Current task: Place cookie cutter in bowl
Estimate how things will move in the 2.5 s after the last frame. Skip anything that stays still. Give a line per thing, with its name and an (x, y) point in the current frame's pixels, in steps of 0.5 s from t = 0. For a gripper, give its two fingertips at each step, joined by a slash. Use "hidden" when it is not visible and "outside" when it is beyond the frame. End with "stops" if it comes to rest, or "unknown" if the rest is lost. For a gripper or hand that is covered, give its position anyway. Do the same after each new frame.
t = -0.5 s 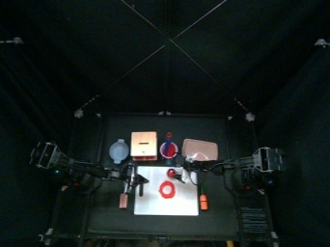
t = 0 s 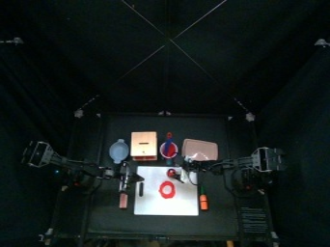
small red cookie cutter: (171, 173) (171, 172) (162, 171) (143, 166) (124, 159) (119, 152)
left gripper: (144, 179)/(144, 178) (136, 178)/(136, 177) (130, 178)/(130, 177) (125, 181)/(125, 180) (126, 184)/(126, 183) (126, 184)/(126, 183)
right gripper: (171, 176)/(172, 174) (170, 175)/(171, 173) (161, 173)/(162, 170) (142, 168)/(143, 165) (123, 161)/(124, 158) (118, 155)/(119, 152)

